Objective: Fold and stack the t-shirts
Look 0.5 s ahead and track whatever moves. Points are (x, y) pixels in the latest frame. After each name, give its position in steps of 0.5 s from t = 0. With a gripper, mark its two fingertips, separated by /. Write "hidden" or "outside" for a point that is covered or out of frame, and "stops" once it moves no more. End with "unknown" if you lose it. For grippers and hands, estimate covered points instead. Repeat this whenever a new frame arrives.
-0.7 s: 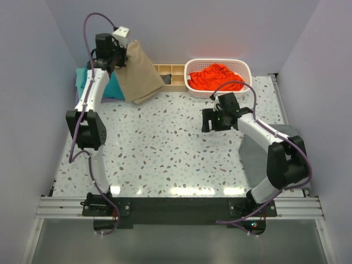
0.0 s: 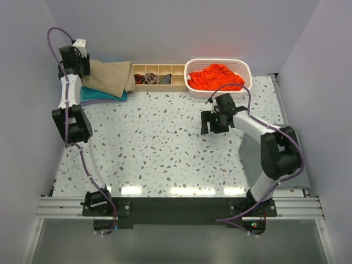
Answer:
robot's left gripper: (80, 68)/(88, 69) (82, 74)/(100, 73)

